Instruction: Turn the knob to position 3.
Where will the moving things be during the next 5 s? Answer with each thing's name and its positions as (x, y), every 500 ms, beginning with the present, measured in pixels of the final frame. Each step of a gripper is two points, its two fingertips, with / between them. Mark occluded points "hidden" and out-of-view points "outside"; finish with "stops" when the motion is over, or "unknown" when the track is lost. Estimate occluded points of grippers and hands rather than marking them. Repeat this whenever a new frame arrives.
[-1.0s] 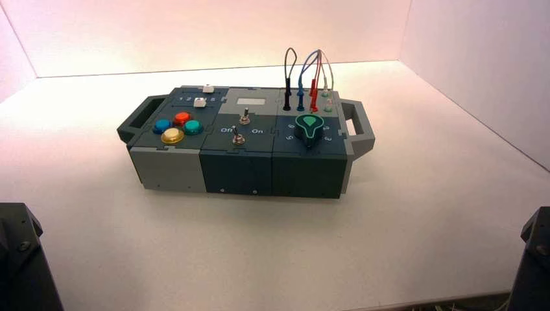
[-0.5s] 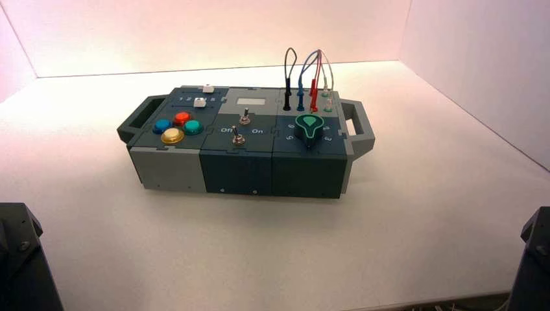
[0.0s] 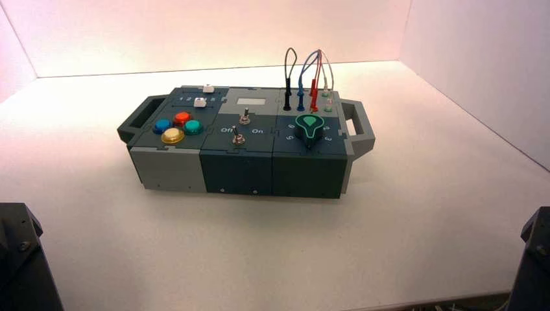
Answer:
robot's left gripper: outside outside (217, 48)/(217, 48) (268, 82)/(268, 82) (281, 115)/(281, 115) (287, 120)/(287, 120) (296, 137)/(296, 137) (293, 145)/(293, 145) (303, 146)/(303, 146) (309, 141)/(309, 141) (312, 137)/(312, 137)
robot's right gripper: outside outside outside outside outside (456, 17)/(456, 17) (441, 29)/(441, 29) (442, 20)/(443, 20) stops

